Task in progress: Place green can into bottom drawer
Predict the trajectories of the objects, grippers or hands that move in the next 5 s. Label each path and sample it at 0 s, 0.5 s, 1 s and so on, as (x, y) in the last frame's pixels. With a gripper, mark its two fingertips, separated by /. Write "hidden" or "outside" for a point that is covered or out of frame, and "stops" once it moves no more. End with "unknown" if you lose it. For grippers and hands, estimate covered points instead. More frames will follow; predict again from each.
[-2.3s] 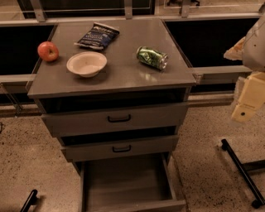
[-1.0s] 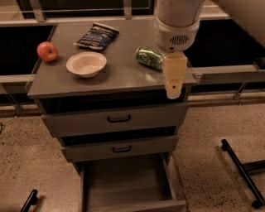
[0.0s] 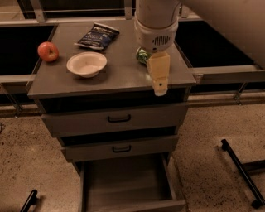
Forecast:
green can: (152, 58) (152, 58) (152, 58) (152, 58) (153, 59) (153, 58) (155, 57) (145, 57) (132, 68) (124, 95) (121, 111)
robot gripper: (160, 94)/(151, 49) (153, 86)/(149, 48) (146, 77)/(148, 47) (140, 72)/(147, 47) (140, 74)/(147, 50) (139, 70)/(145, 52) (140, 67)/(146, 51) (128, 70)/(133, 51) (114, 82)/(118, 61) (108, 113)/(109, 88) (106, 128)/(106, 105)

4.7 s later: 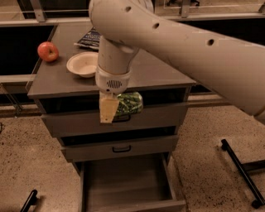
green can: (122, 104) (124, 123) (126, 137) (128, 142) (135, 149) (142, 156) (145, 158) (142, 162) (138, 169) (138, 175) (138, 180)
robot gripper: (106, 123)/(106, 98) (109, 138)/(109, 116) (112, 150)/(113, 128) (114, 153)/(116, 132) (123, 159)/(124, 140) (131, 166)/(133, 147) (134, 167)/(136, 149) (130, 172)/(133, 154) (128, 179)/(130, 162) (129, 184)/(130, 168) (129, 189)/(130, 174)

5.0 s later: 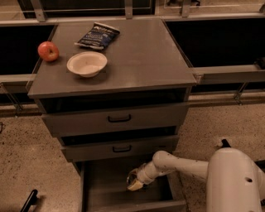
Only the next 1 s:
green can: (138, 180) (138, 184) (137, 188)

